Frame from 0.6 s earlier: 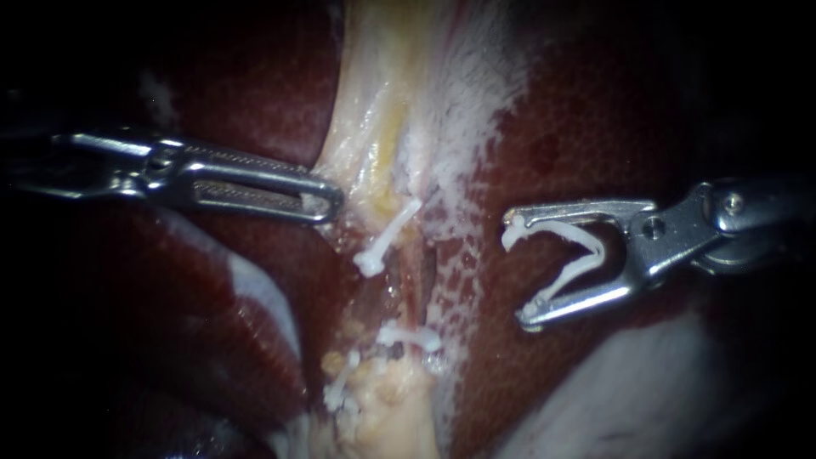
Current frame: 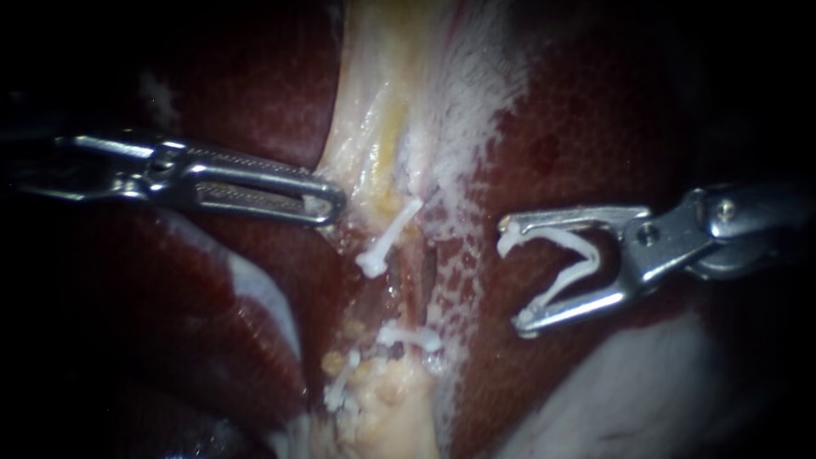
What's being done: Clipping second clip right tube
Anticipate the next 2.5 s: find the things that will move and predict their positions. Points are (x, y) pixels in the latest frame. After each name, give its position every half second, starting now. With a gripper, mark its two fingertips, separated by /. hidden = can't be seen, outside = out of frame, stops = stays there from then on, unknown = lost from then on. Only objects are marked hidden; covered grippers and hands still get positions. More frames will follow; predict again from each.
white surgical clip: (552, 272) (503, 295) (453, 318) (409, 342) (385, 346) (386, 340)
gallbladder neck tissue: (379, 134) (364, 137) (350, 141) (342, 143) stops
left gripper: (344, 195)/(338, 217) (313, 189)/(306, 213) (282, 182)/(274, 210) (263, 179)/(255, 208) stops
right gripper: (501, 223)/(518, 331) (459, 251)/(467, 351) (418, 278)/(417, 371) (379, 311)/(373, 394) (356, 326)/(346, 380) (353, 334)/(345, 362)

